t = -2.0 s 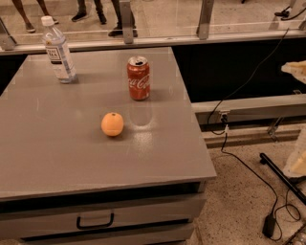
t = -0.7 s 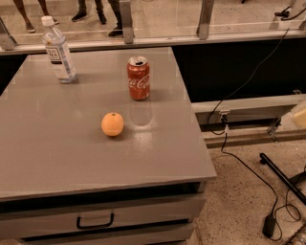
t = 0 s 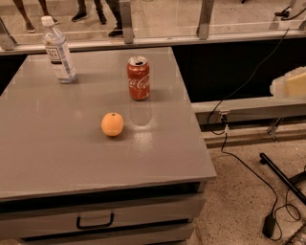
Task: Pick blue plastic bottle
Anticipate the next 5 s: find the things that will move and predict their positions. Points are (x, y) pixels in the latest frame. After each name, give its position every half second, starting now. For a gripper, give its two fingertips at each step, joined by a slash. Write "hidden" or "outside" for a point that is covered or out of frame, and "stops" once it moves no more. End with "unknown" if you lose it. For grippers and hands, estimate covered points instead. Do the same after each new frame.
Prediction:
robot gripper: (271, 90)/(274, 84) (265, 88)/(268, 81) (236, 78)/(239, 72) (203, 67)/(206, 62) (173, 58)/(176, 54) (143, 49)/(146, 45) (117, 49)/(120, 45) (95, 48)/(99, 42) (75, 38)/(79, 33) (76, 39)/(80, 33) (75, 41)/(80, 35)

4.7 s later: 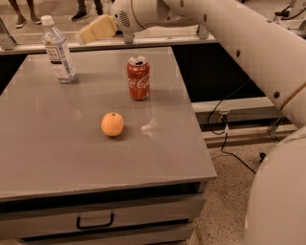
clear blue plastic bottle: (59, 53) (59, 53) (59, 53) (59, 53) (59, 53) (59, 53) (59, 53) (59, 53) (59, 53) (59, 51) (60, 45)
robot gripper: (76, 40)/(81, 33) (75, 42)/(80, 36) (71, 42)/(76, 36) (65, 40)/(71, 34) (60, 38)/(66, 32) (53, 43)/(59, 34) (45, 48)/(52, 37) (42, 56)/(49, 45) (42, 55)/(47, 46) (43, 52)/(47, 44) (45, 45)/(48, 38)

